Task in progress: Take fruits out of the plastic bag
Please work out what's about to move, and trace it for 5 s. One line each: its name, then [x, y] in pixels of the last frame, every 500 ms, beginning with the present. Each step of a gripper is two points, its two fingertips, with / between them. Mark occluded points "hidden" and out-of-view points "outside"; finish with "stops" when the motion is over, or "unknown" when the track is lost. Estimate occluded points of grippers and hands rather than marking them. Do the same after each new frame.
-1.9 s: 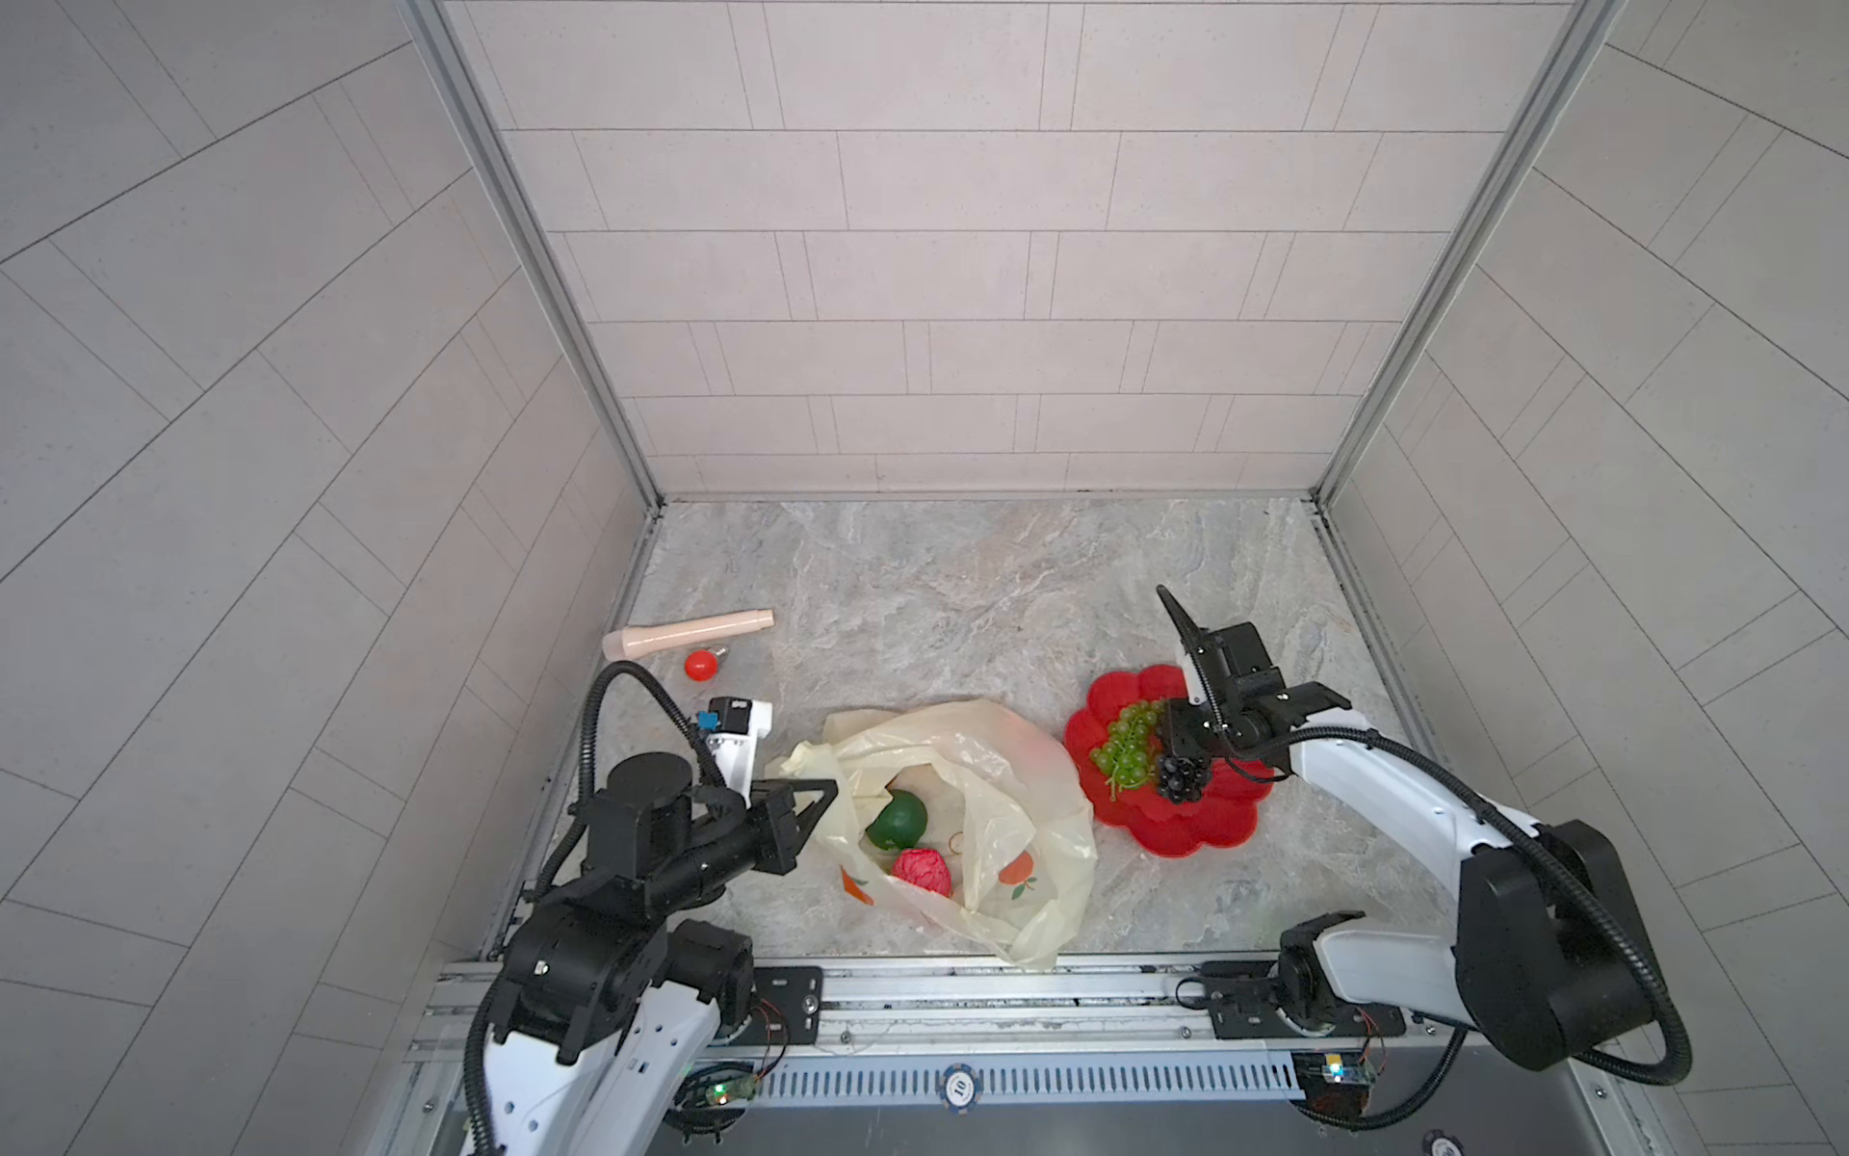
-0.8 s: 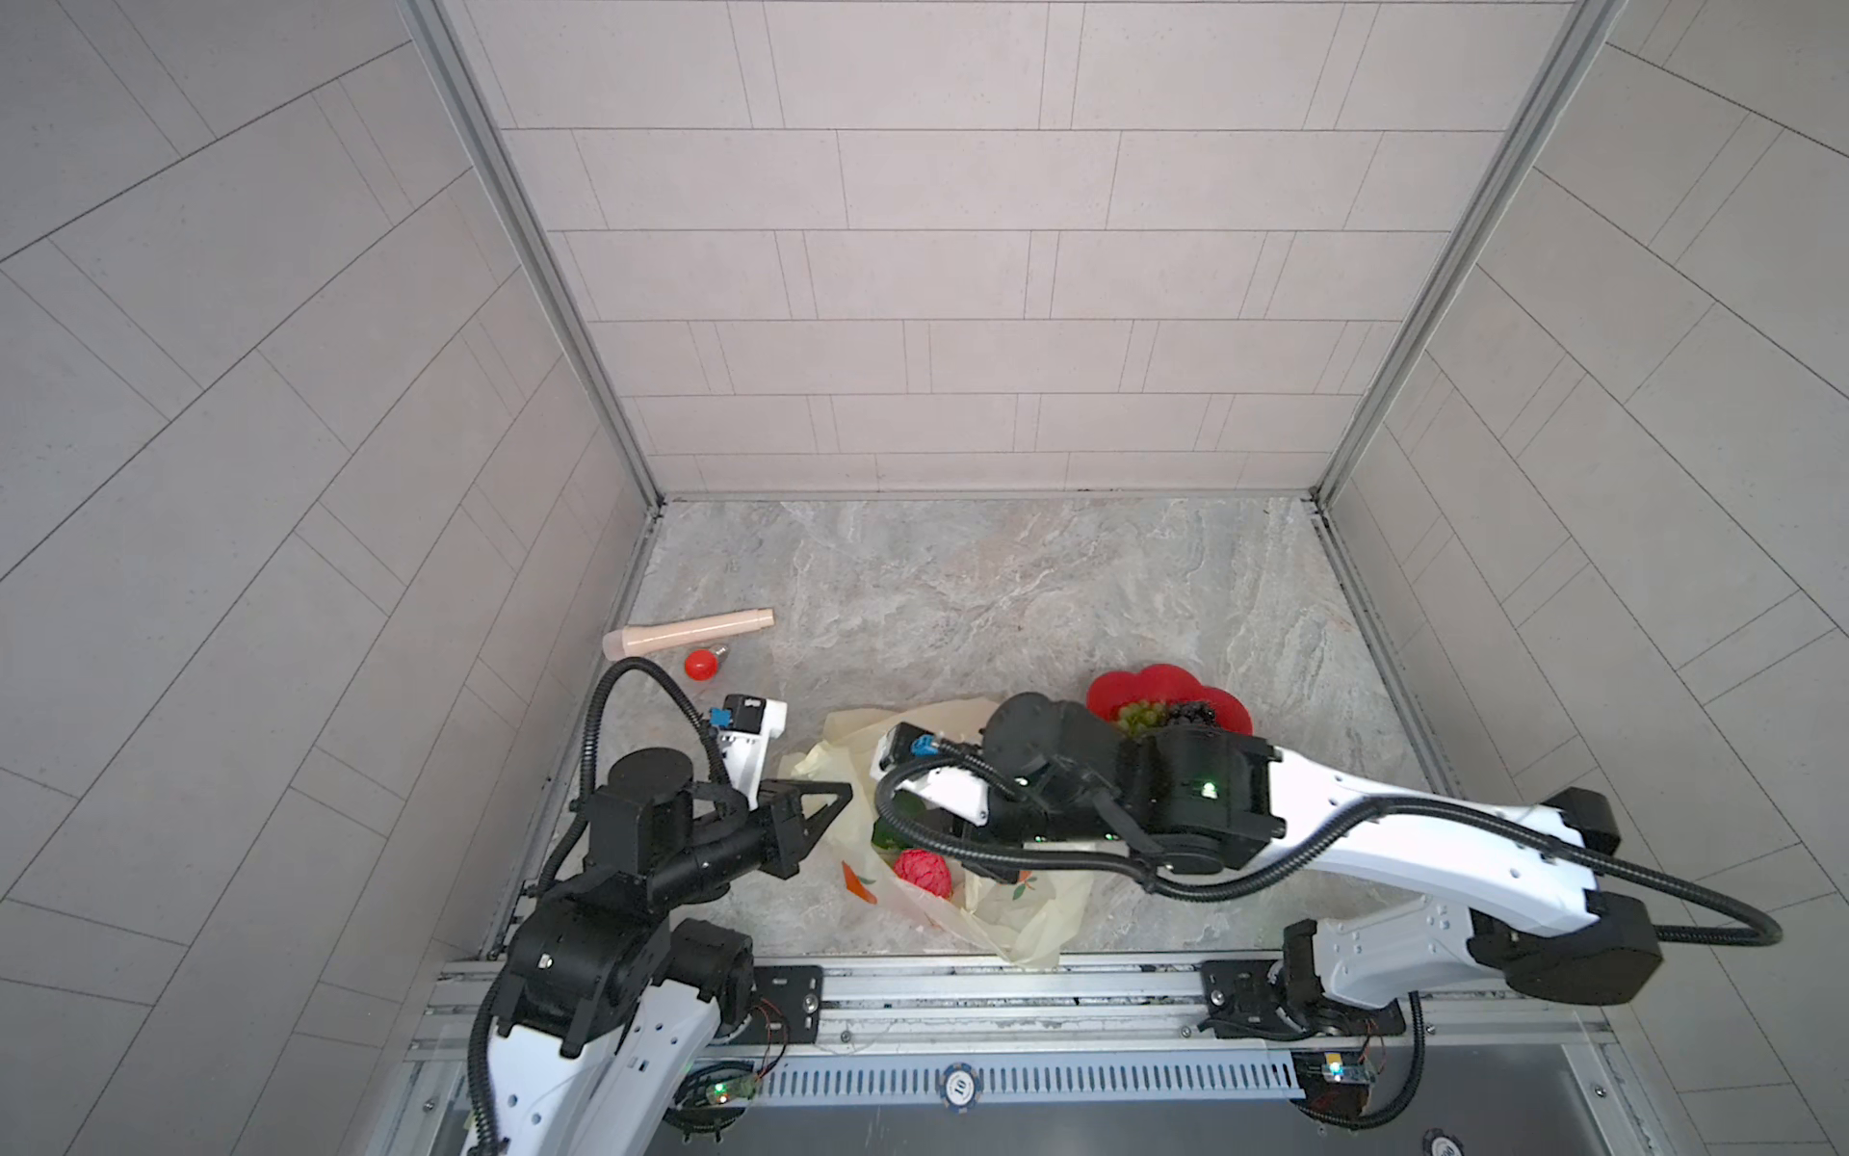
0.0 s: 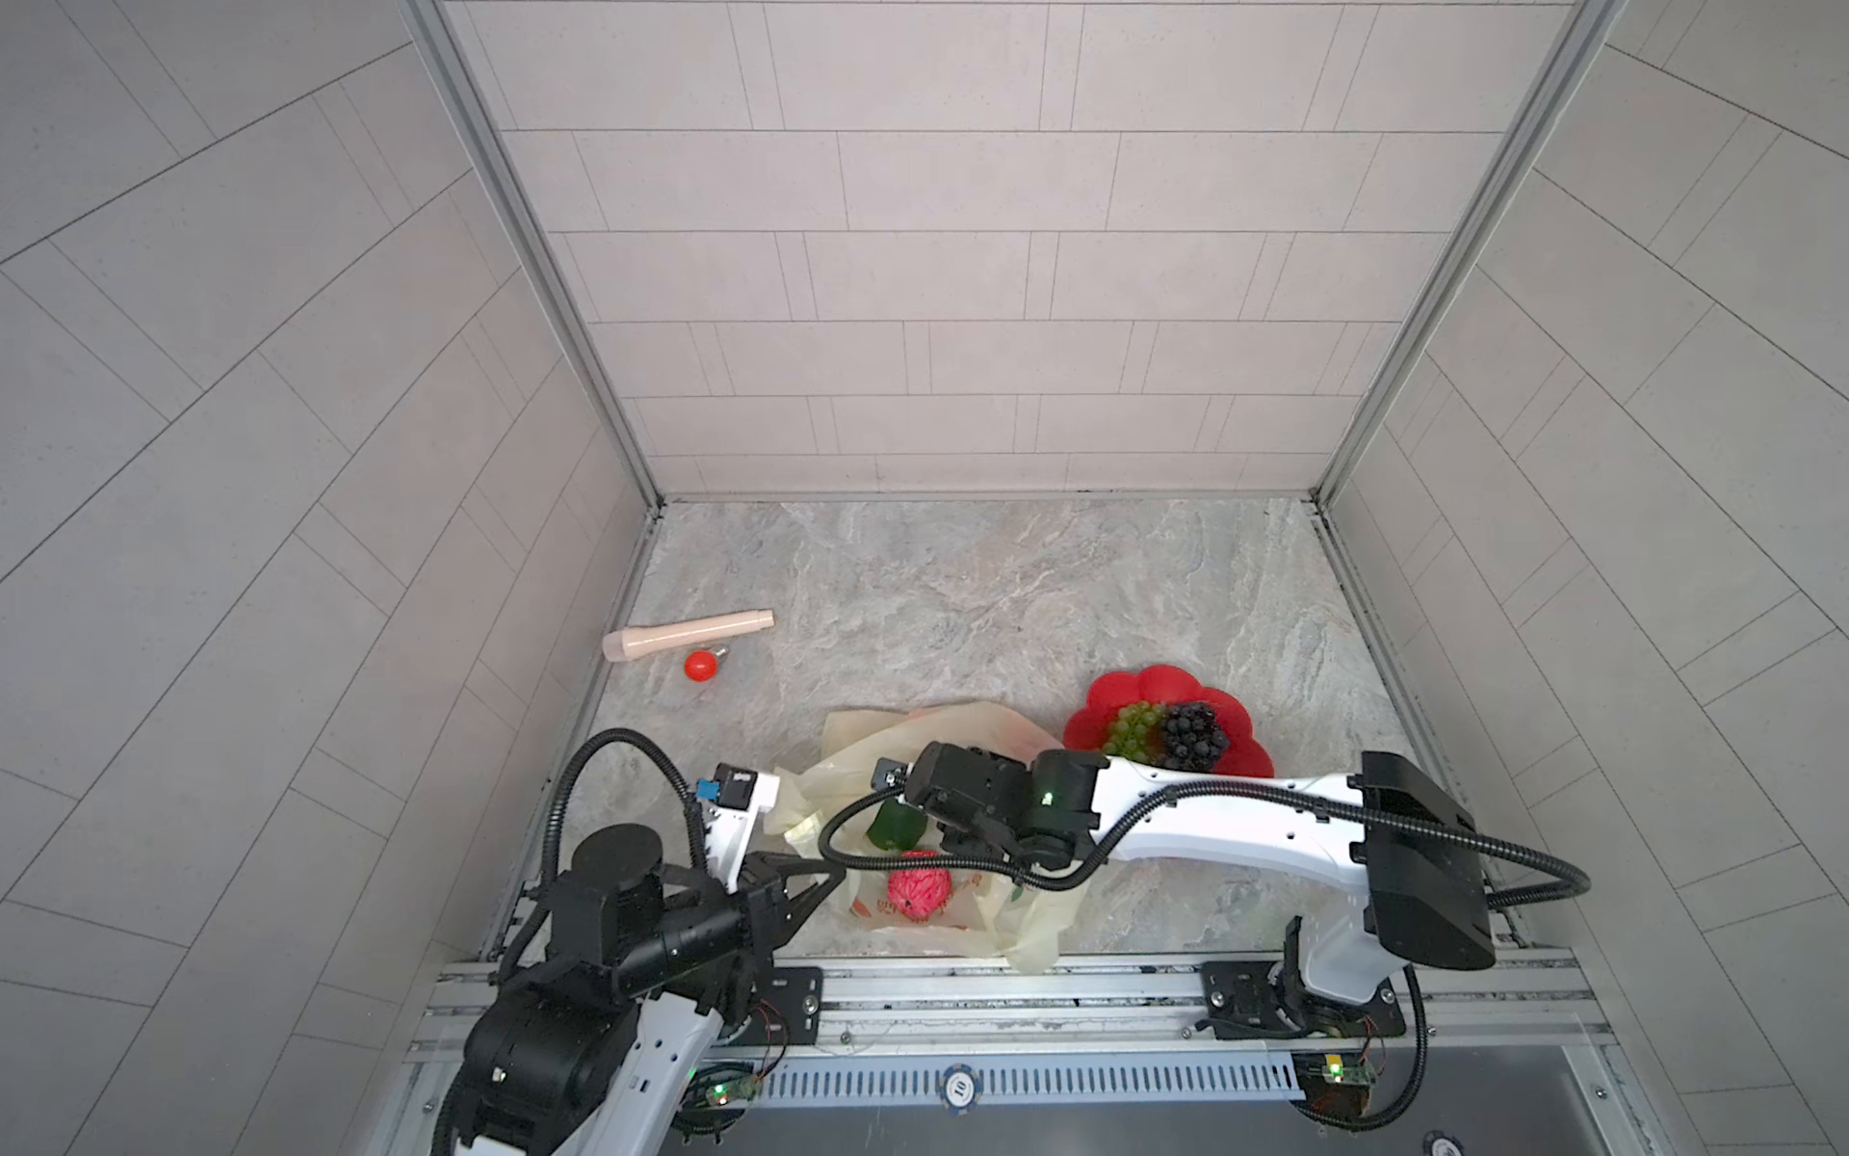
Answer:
green avocado: [898, 821] [901, 815] hidden hidden hidden [885, 801] [900, 788] [964, 742] [1003, 714] hidden hidden
left gripper: [844, 864]/[846, 873] [835, 884]/[838, 893] [830, 882]/[833, 890] [830, 880]/[833, 889] [822, 870]/[825, 879] [816, 839]/[819, 848] [820, 814]/[823, 823] stops
right gripper: [893, 798]/[930, 838] [907, 786]/[939, 827] [877, 809]/[913, 844] [869, 803]/[903, 842] [868, 790]/[898, 832] [871, 783]/[897, 831] [890, 765]/[911, 820] [958, 721]/[966, 773] [1047, 700]/[1050, 752] [1140, 712]/[1150, 764] [1118, 711]/[1131, 758]

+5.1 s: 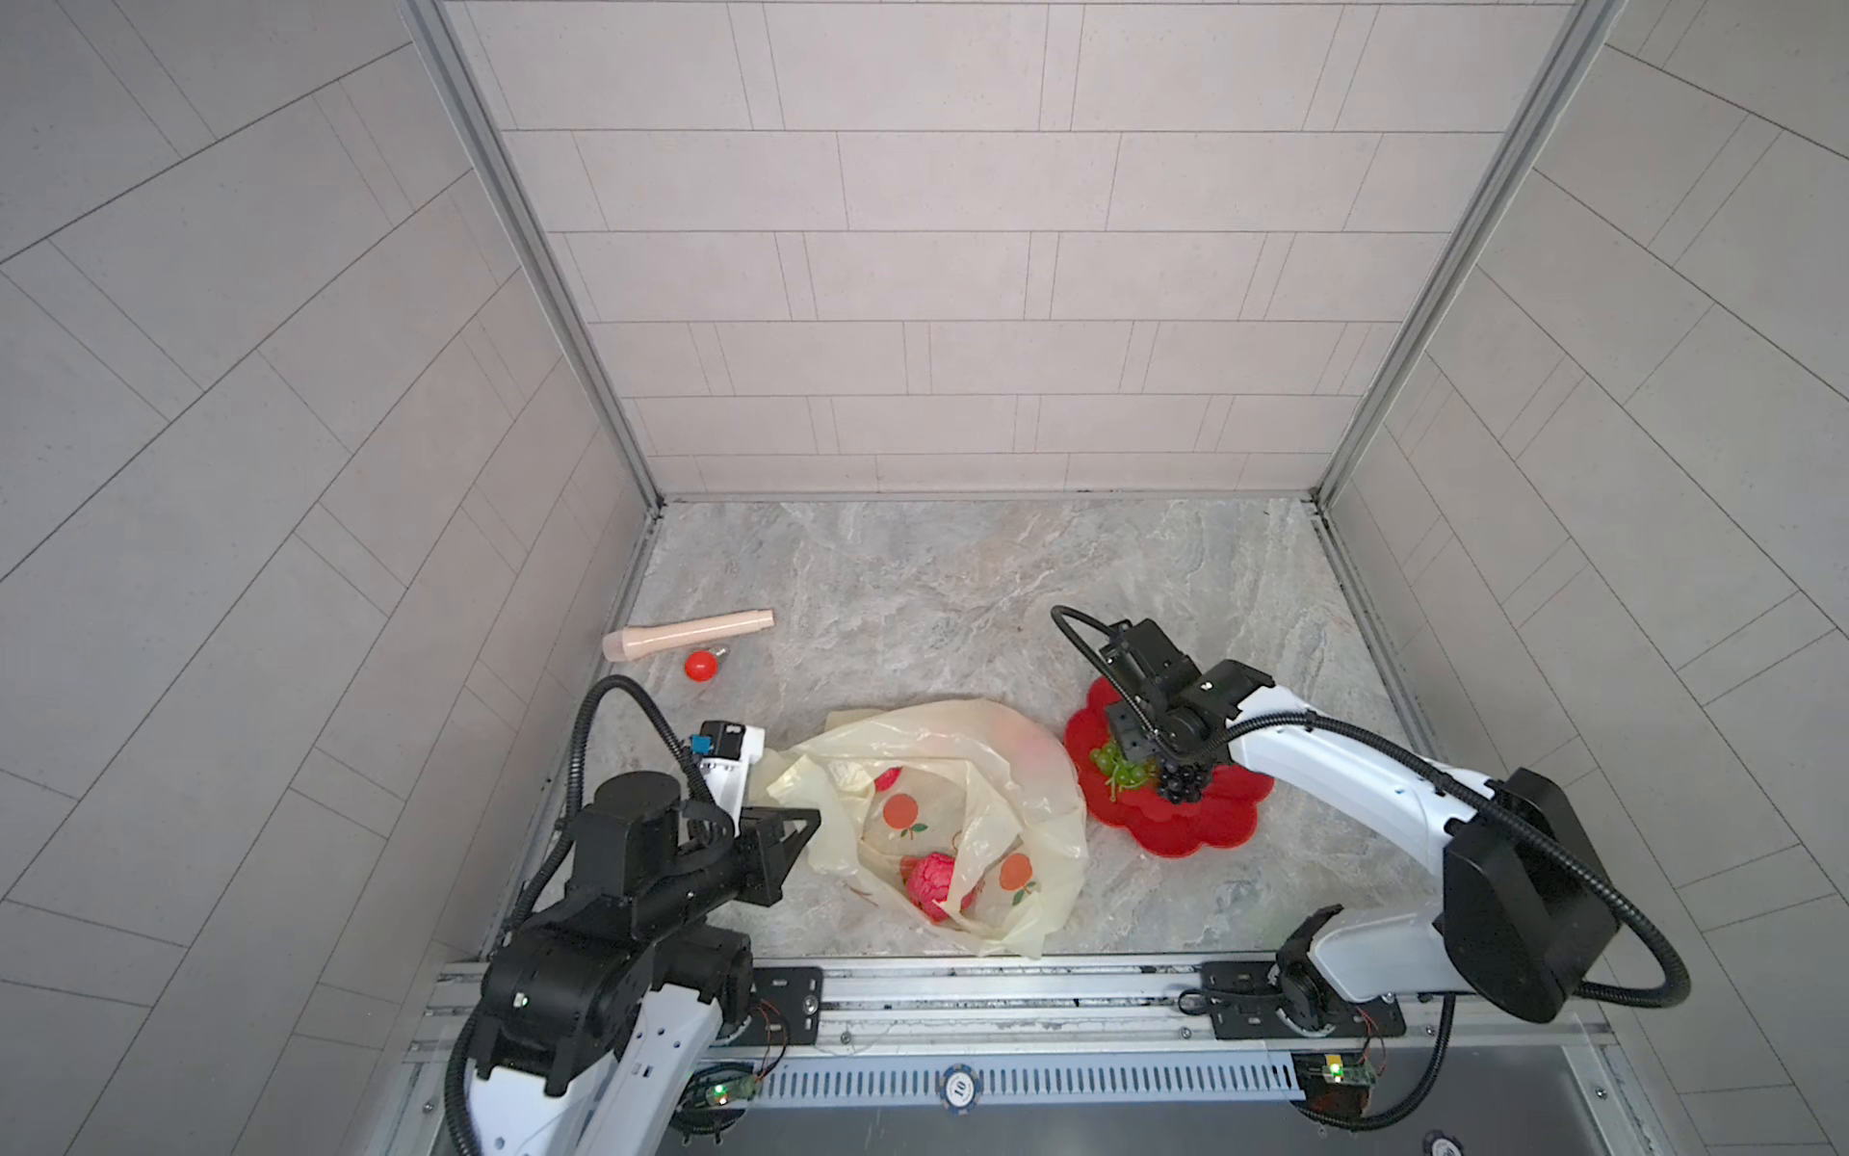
left gripper: [818, 812]/[820, 821] [818, 812]/[820, 821] [818, 812]/[820, 821] [818, 812]/[820, 821] [818, 812]/[820, 821] [818, 812]/[820, 821] [818, 812]/[820, 821] [818, 812]/[820, 821] [826, 822]/[829, 831] [836, 834]/[839, 842] [836, 847]/[838, 855]
right gripper: [1112, 711]/[1127, 757] [1115, 714]/[1130, 760] [1127, 714]/[1144, 760] [1144, 734]/[1161, 783] [1133, 757]/[1151, 806] [1122, 780]/[1140, 829] [1126, 783]/[1145, 833] [1122, 783]/[1146, 834] [1062, 775]/[1093, 820] [925, 806]/[956, 850] [927, 783]/[959, 822]

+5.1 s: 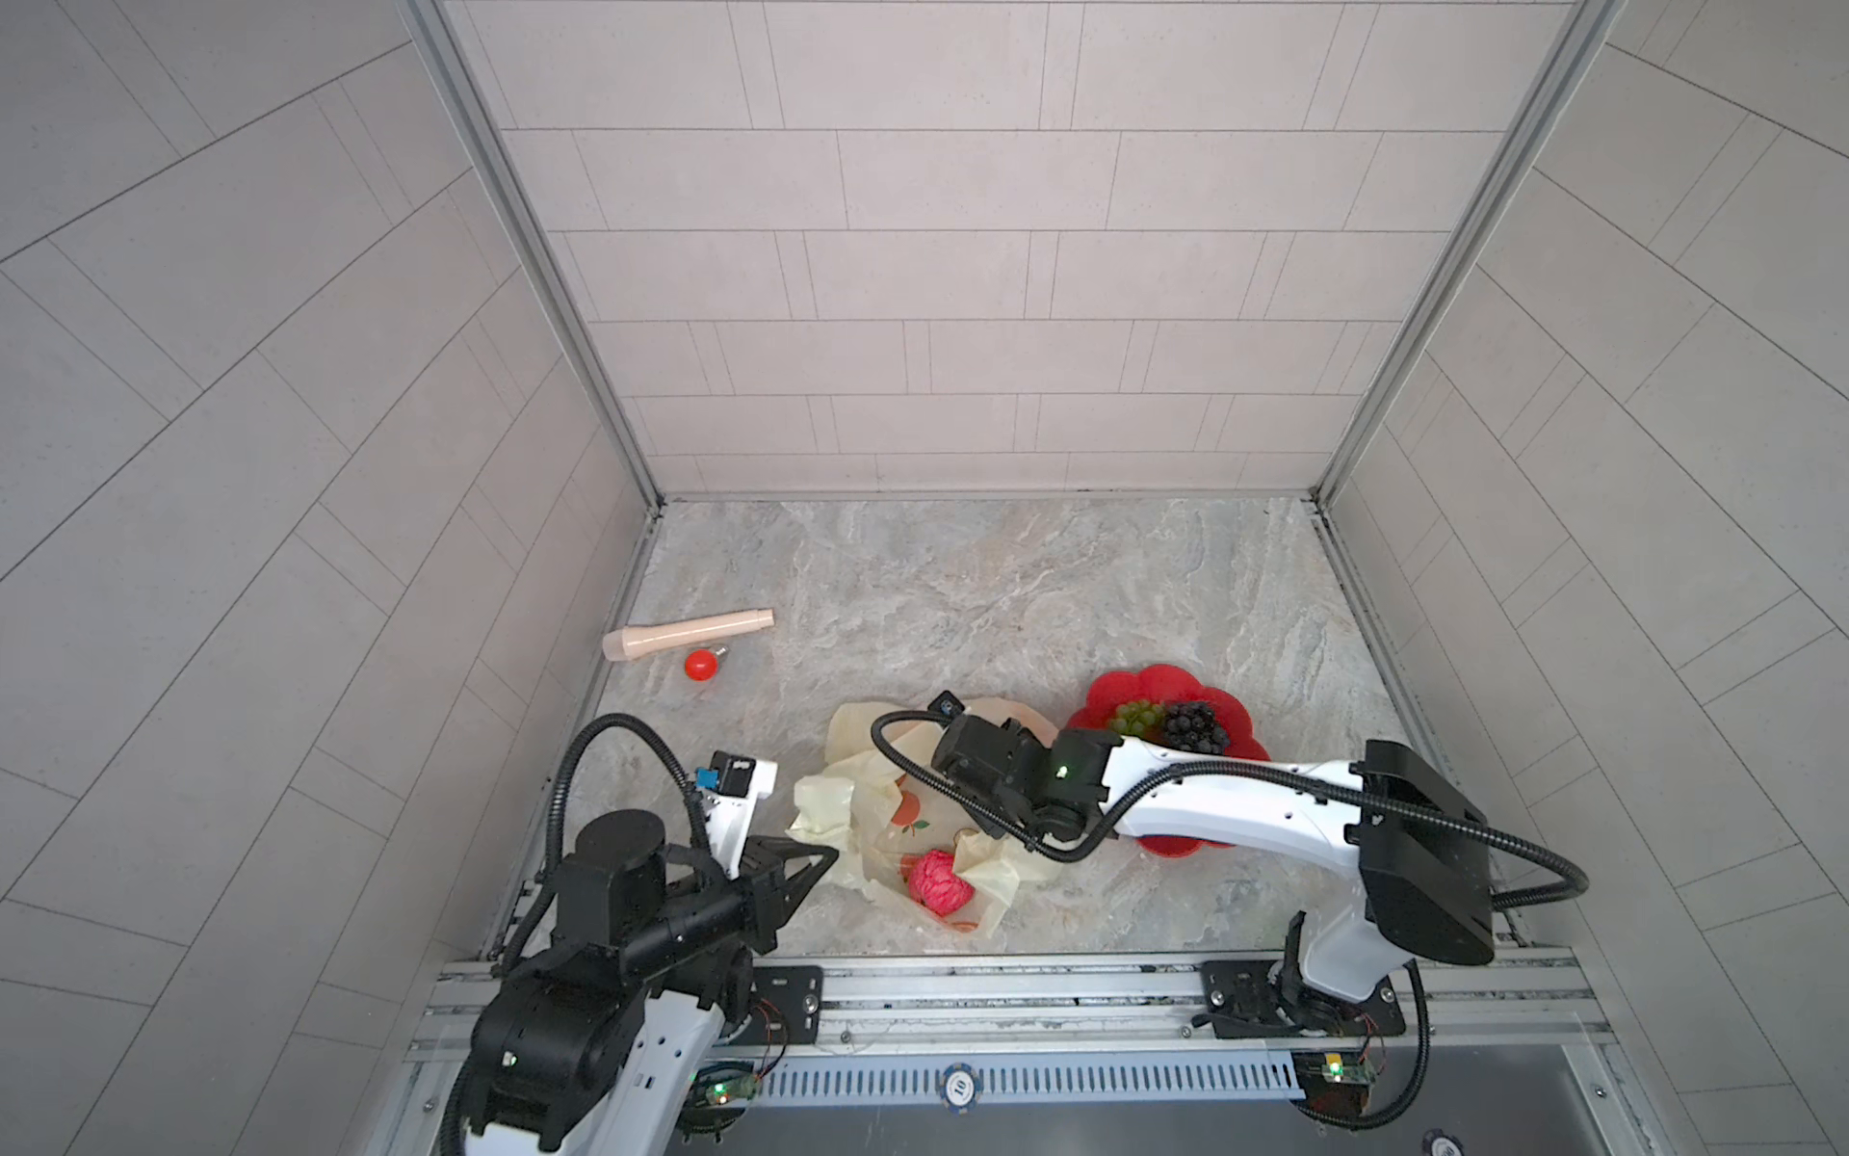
pale yellow plastic bag: [933, 809] [933, 806] [926, 797] [913, 787] [904, 780] [904, 772] [904, 763] stops
pink bumpy fruit: [936, 881] [939, 879] [929, 869] [920, 859] [916, 853] [913, 841] [913, 835] [910, 821] stops
small red fruit: hidden [901, 769] hidden hidden hidden hidden hidden hidden hidden [864, 734] hidden
left gripper: [835, 850]/[838, 858] [835, 844]/[838, 853] [823, 832]/[826, 841] [806, 825]/[809, 833] stops
right gripper: [936, 775]/[968, 812] [913, 786]/[945, 824] [872, 767]/[906, 809] [863, 758]/[897, 799] [858, 751]/[890, 792] [855, 751]/[887, 789] [846, 751]/[875, 789] [844, 763]/[870, 798] [859, 752]/[889, 790] [870, 731]/[901, 772] [861, 728]/[893, 769]

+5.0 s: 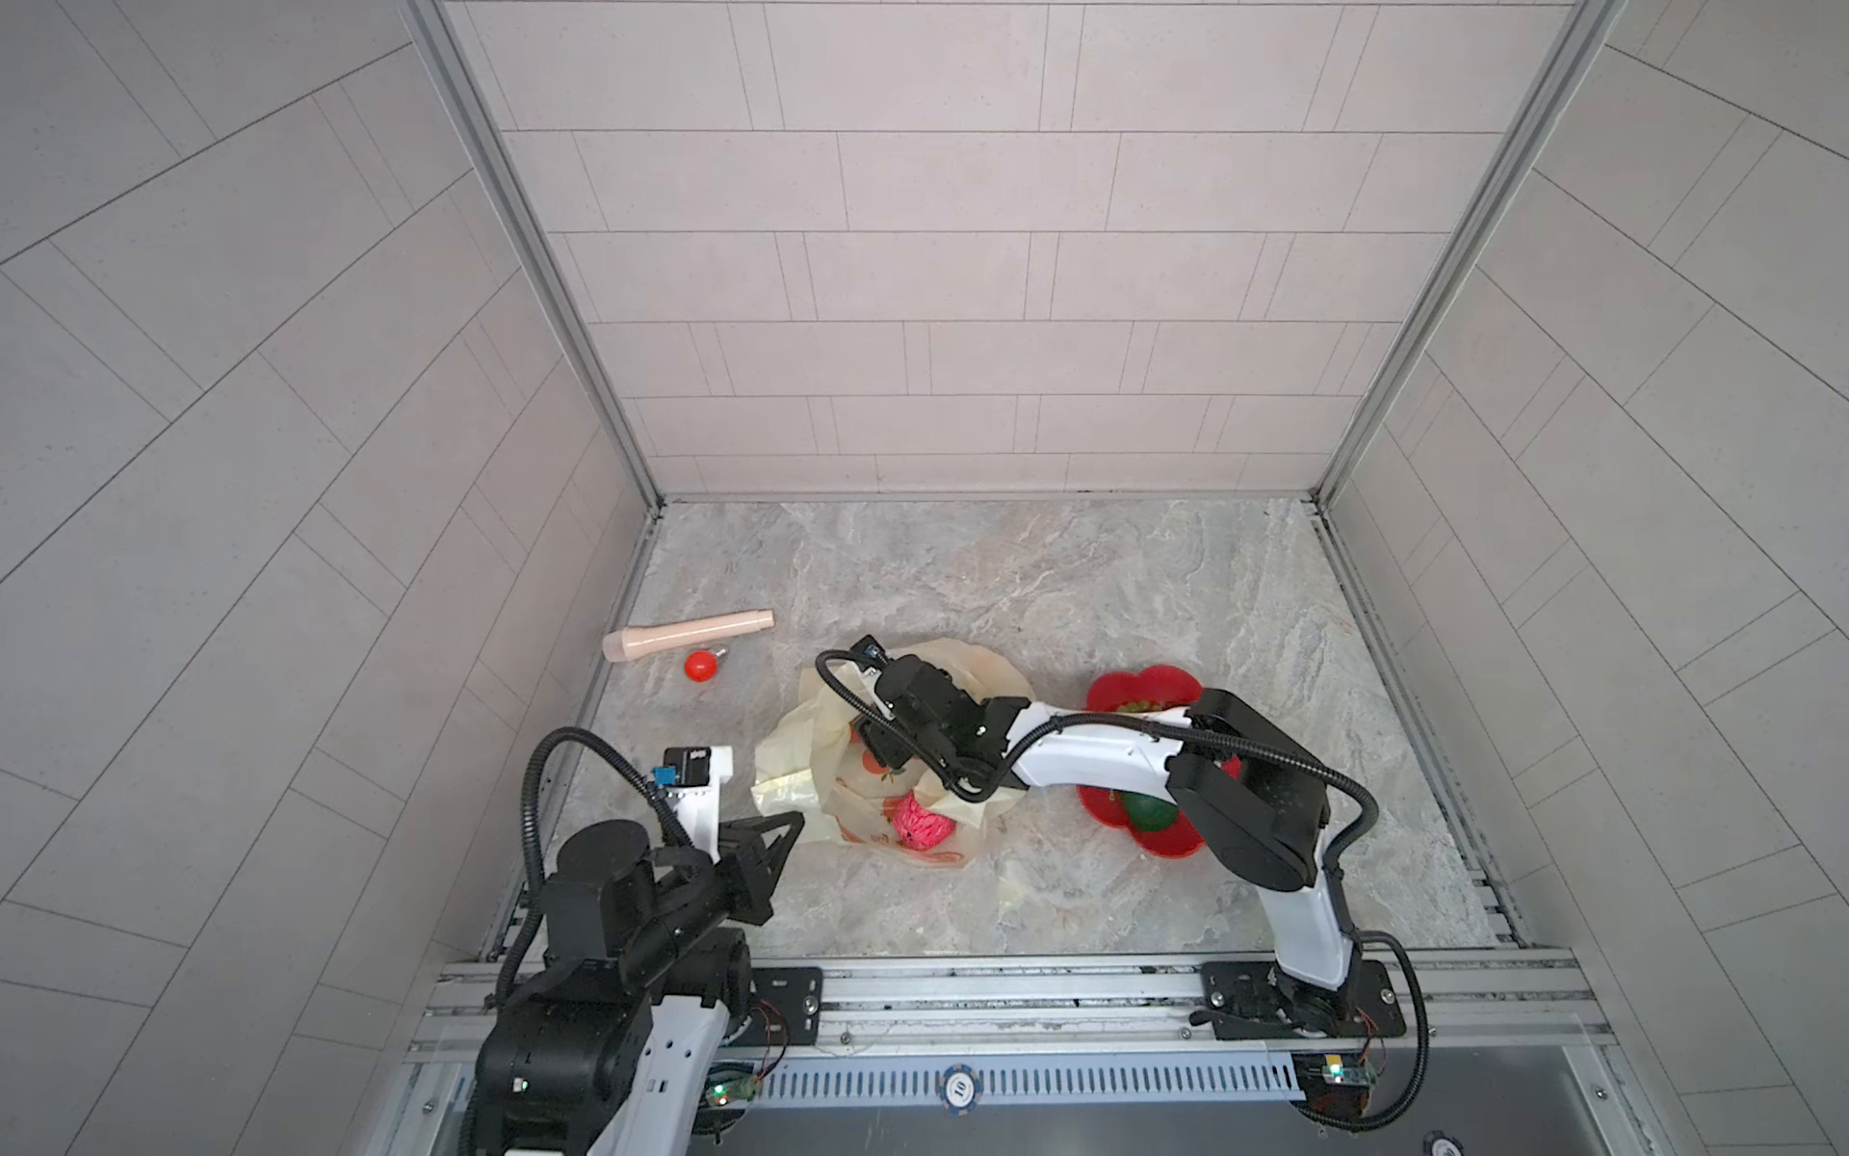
red apple: hidden hidden hidden [901, 717] [923, 693] [945, 669] [1099, 667] hidden hidden hidden [1219, 815]
left gripper: [800, 812]/[803, 821] [800, 812]/[803, 821] [800, 812]/[803, 821] [800, 809]/[803, 818] [794, 800]/[797, 808] [788, 790]/[791, 799] [799, 747]/[802, 756] [838, 737]/[841, 746] stops
right gripper: [861, 728]/[893, 769] [890, 740]/[922, 780] [896, 740]/[927, 780] [884, 725]/[922, 760] [897, 700]/[938, 736] [911, 675]/[955, 712] [1062, 662]/[1103, 707] [1196, 732]/[1204, 784] [1205, 779]/[1211, 833] [1199, 773]/[1206, 827] [1191, 757]/[1200, 812]

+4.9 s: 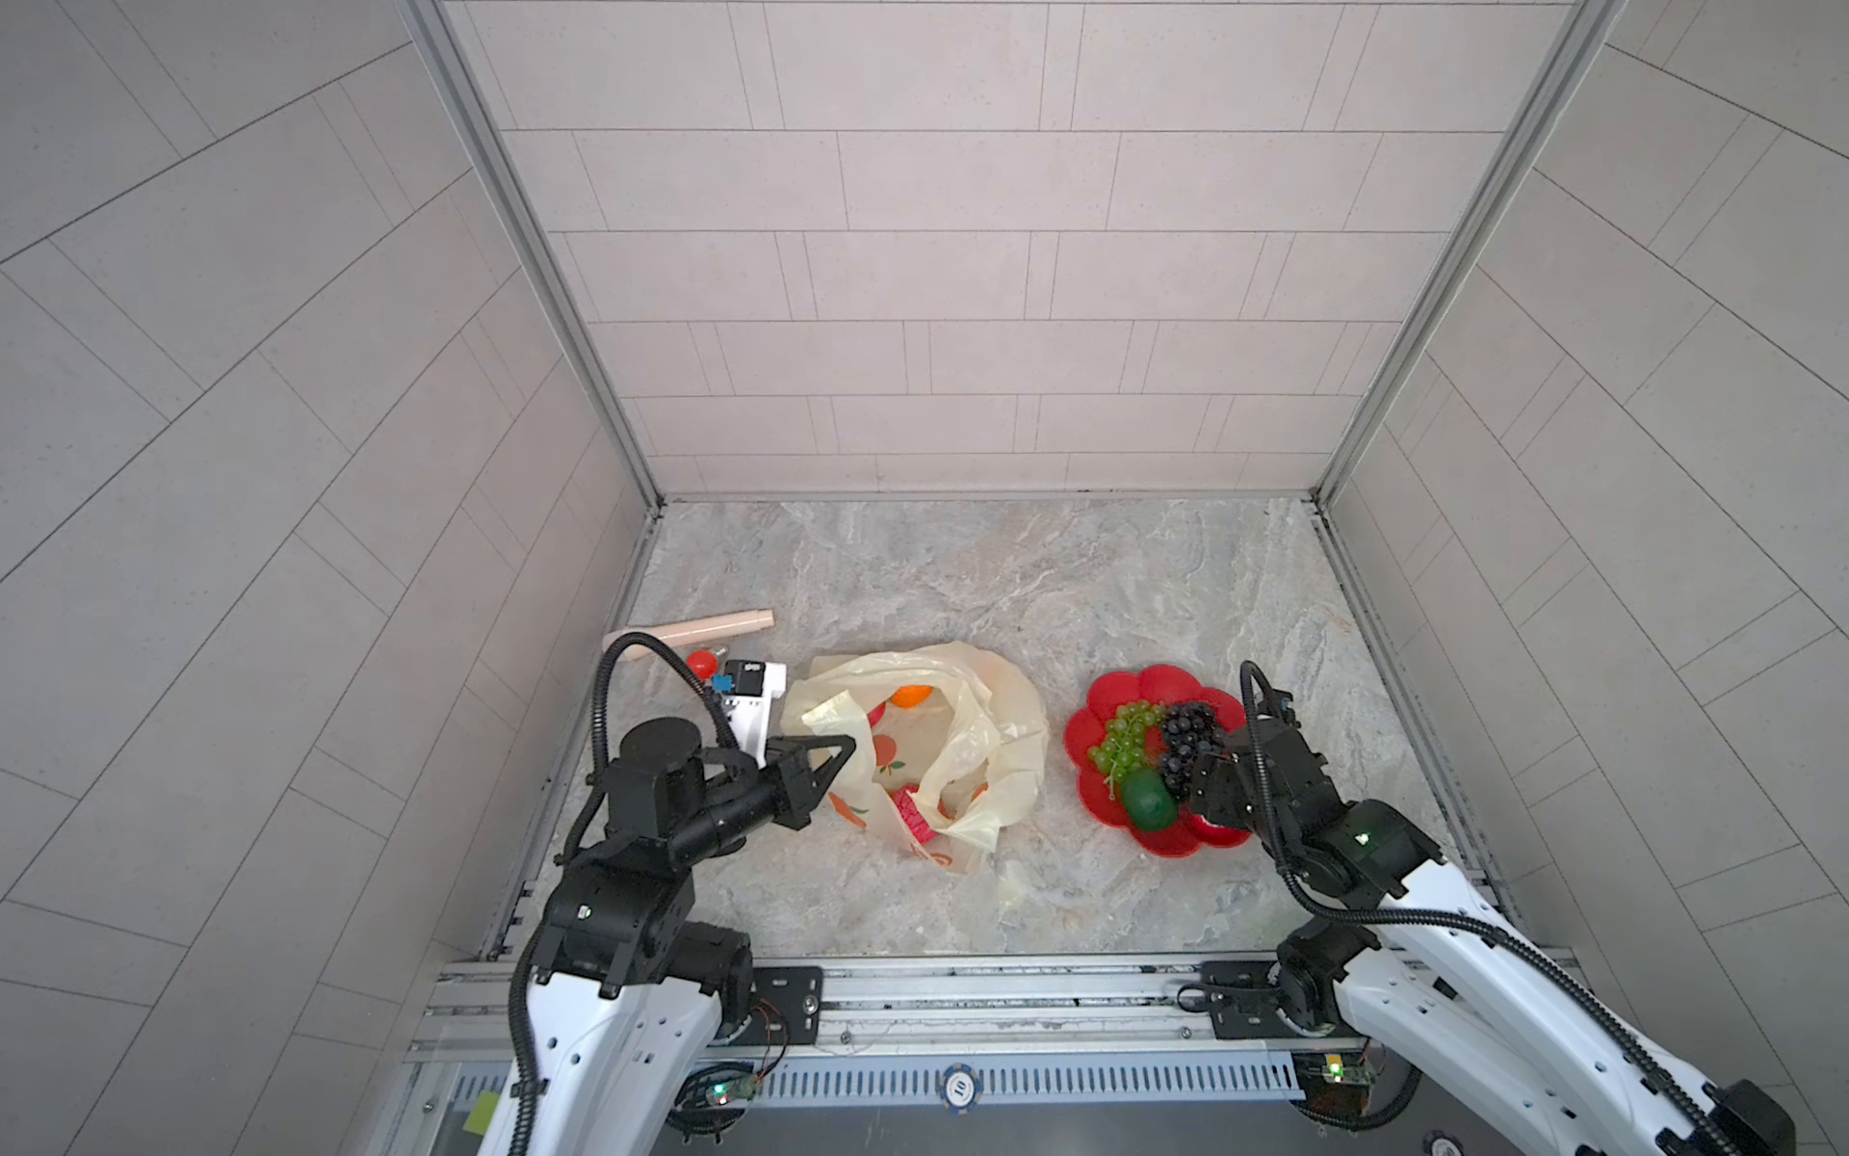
left gripper: [852, 737]/[855, 746] [849, 737]/[852, 746] [844, 769]/[846, 777] [820, 841]/[823, 850] [804, 839]/[807, 847] [794, 811]/[797, 820] [792, 786]/[795, 794] [788, 774]/[793, 783] stops
right gripper: [1193, 766]/[1202, 821] [1182, 720]/[1190, 777] [904, 722]/[942, 777] [884, 757]/[916, 806] [865, 736]/[894, 780] [853, 716]/[884, 759] [865, 696]/[897, 738] [875, 688]/[907, 728] stops

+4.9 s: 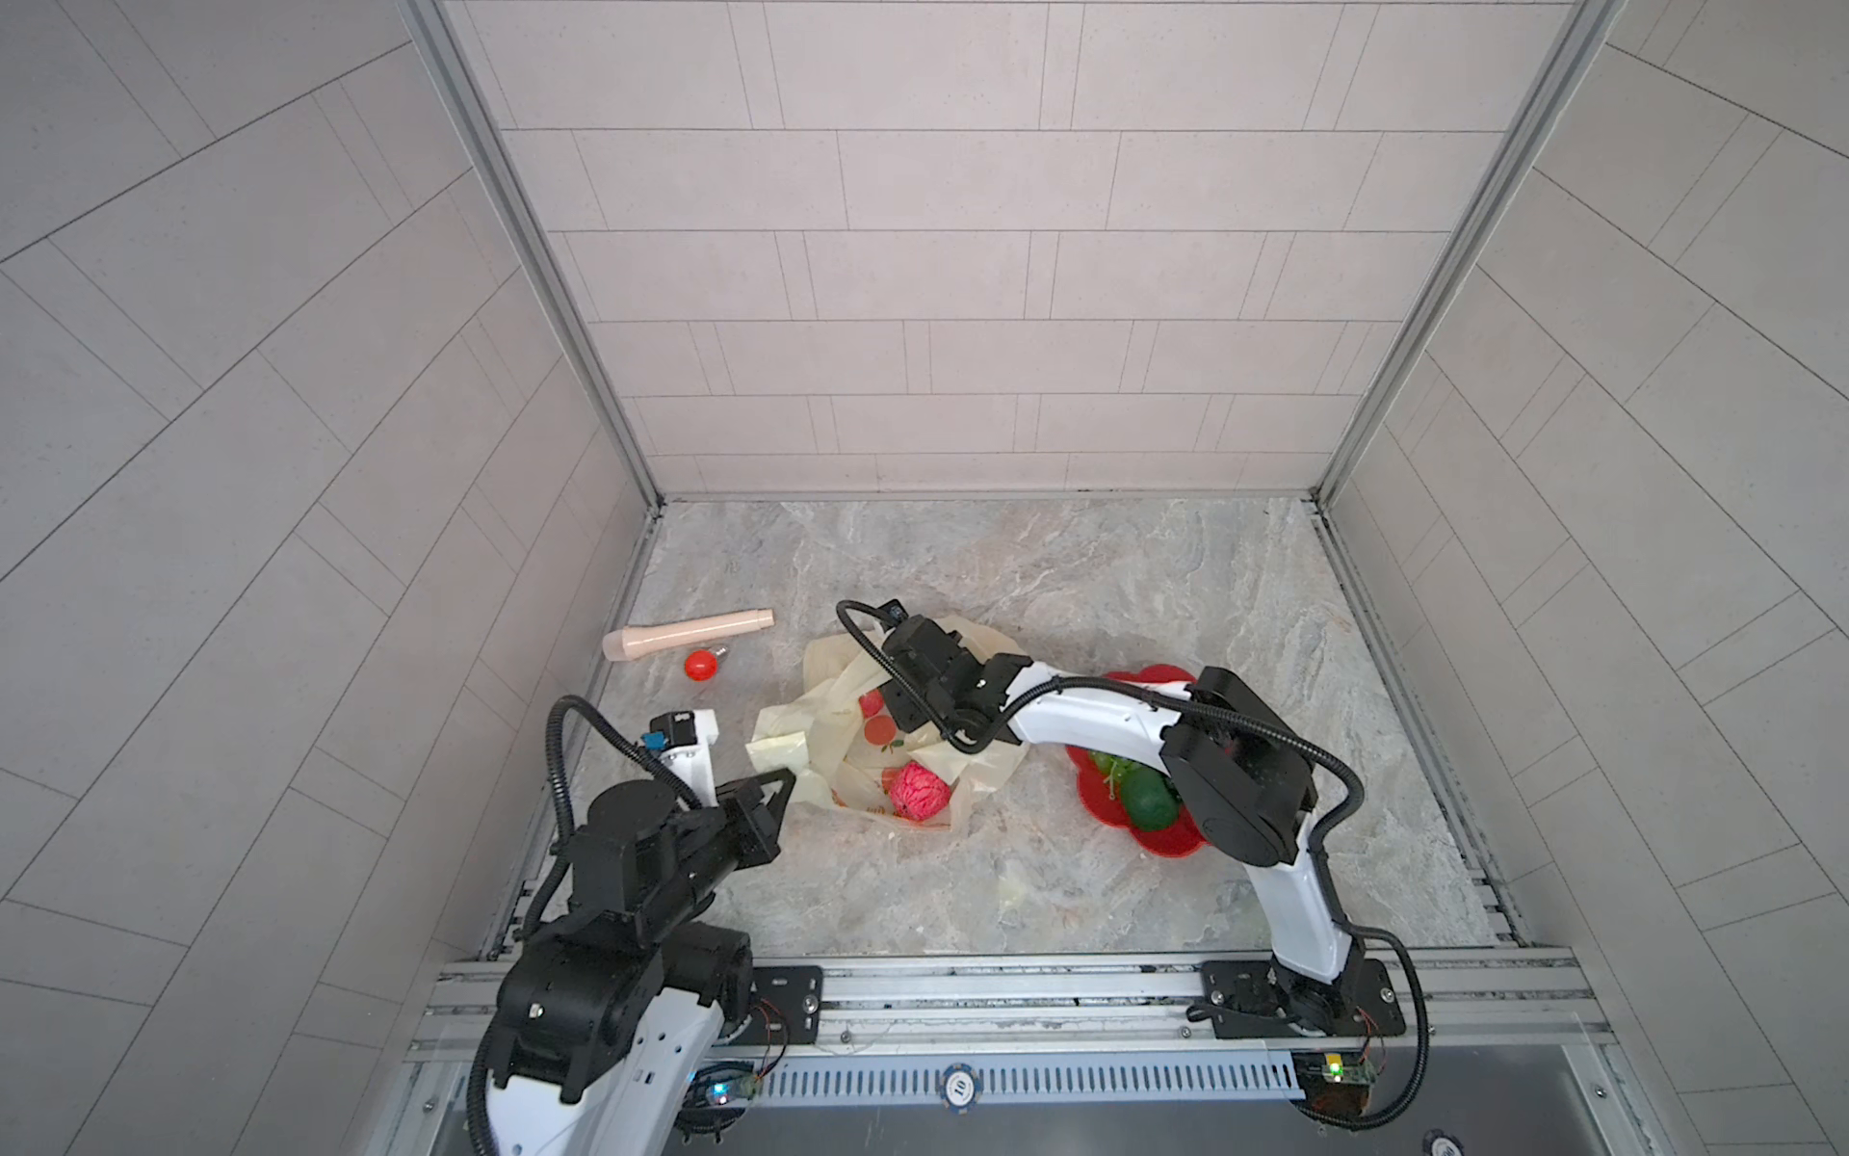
orange: hidden [891, 716] [897, 723] [907, 714] [907, 708] [918, 645] [1011, 585] [1128, 622] [1184, 662] [1168, 692] [1159, 696]
left gripper: [792, 769]/[795, 777] [788, 766]/[791, 775] [786, 768]/[789, 777] [786, 769]/[789, 777] [786, 769]/[789, 777] [782, 770]/[785, 778] [772, 771]/[775, 779] [777, 766]/[780, 775] [793, 758]/[796, 766] [803, 749]/[805, 758] [812, 734]/[815, 743]
right gripper: [881, 688]/[907, 728] [895, 701]/[899, 746] [905, 707]/[901, 757] [919, 696]/[901, 751] [930, 694]/[896, 746] [950, 639]/[900, 683] [1041, 584]/[982, 621] [1155, 620]/[1102, 654] [1202, 662]/[1166, 688] [1189, 686]/[1159, 712] [1179, 685]/[1147, 714]

